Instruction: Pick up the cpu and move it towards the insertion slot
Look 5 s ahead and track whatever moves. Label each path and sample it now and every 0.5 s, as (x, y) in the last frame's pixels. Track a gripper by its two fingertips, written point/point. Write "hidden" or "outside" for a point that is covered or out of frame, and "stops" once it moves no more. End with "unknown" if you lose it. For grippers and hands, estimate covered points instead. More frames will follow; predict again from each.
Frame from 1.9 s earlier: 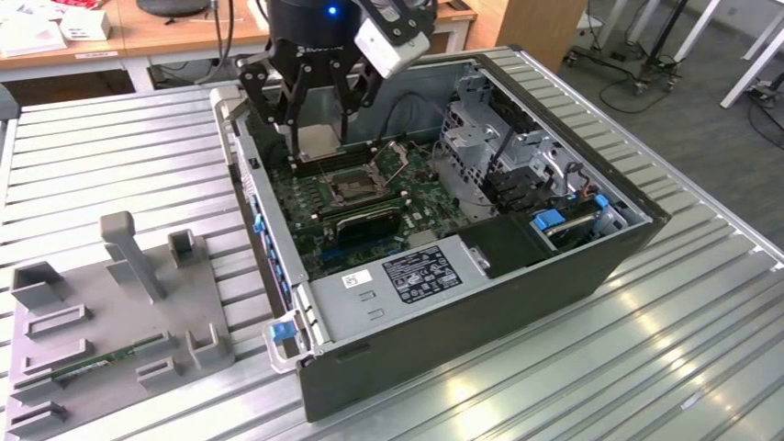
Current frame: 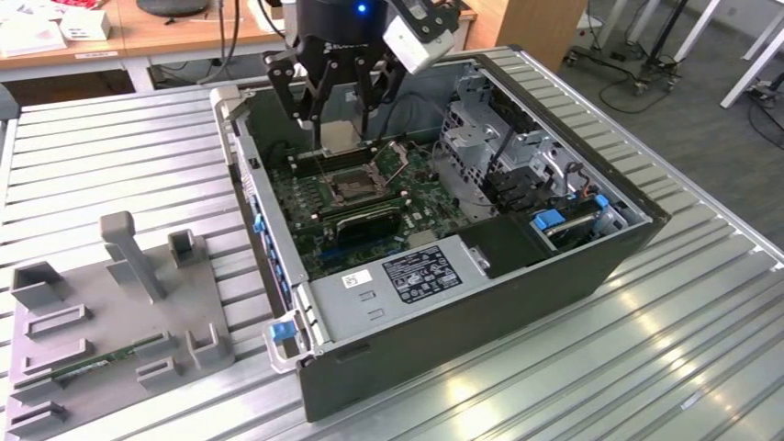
silver square CPU: (339, 136) (344, 135) (349, 134) (353, 134) (355, 133) (357, 132) stops
gripper: (389, 177)/(346, 178) (394, 177)/(352, 178) (400, 177)/(358, 178) (404, 177)/(362, 178) (408, 177)/(367, 178) (412, 177)/(370, 178) (413, 177)/(371, 178) stops

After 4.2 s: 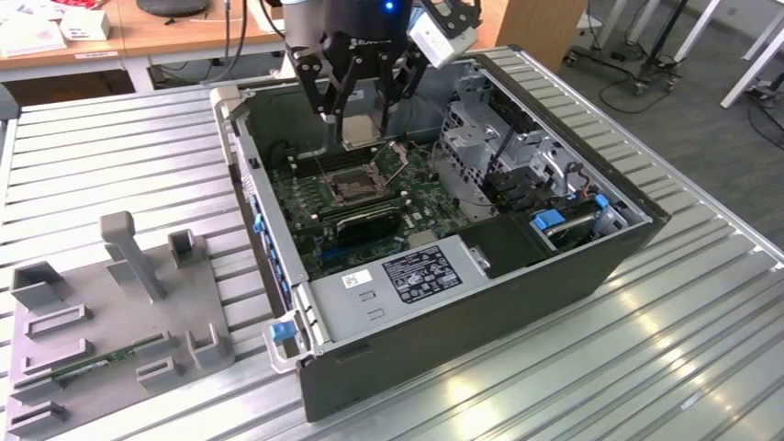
silver square CPU: (359, 130) (360, 128) (361, 127) (363, 126) (365, 125) (367, 124) (369, 123) stops
gripper: (413, 175)/(372, 176) (414, 174)/(373, 175) (417, 172)/(377, 173) (420, 171)/(381, 172) (423, 171)/(384, 171) (426, 170)/(387, 171) (428, 170)/(390, 171) (430, 170)/(392, 171) stops

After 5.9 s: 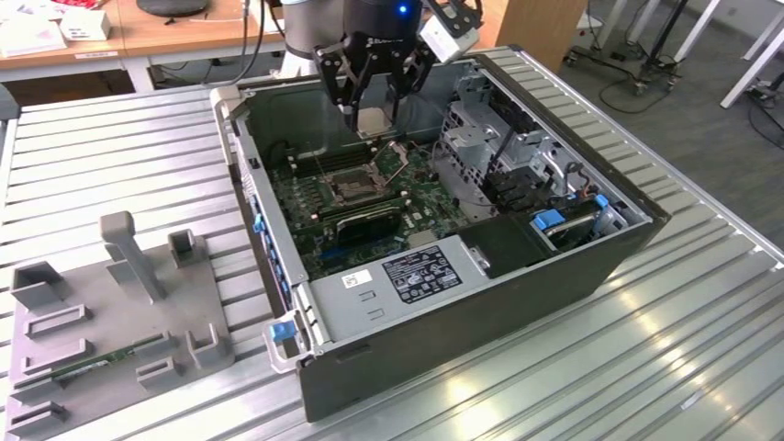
silver square CPU: (374, 121) (373, 121) (372, 120) (371, 119) (369, 118) (367, 116) (364, 115) (362, 114) stops

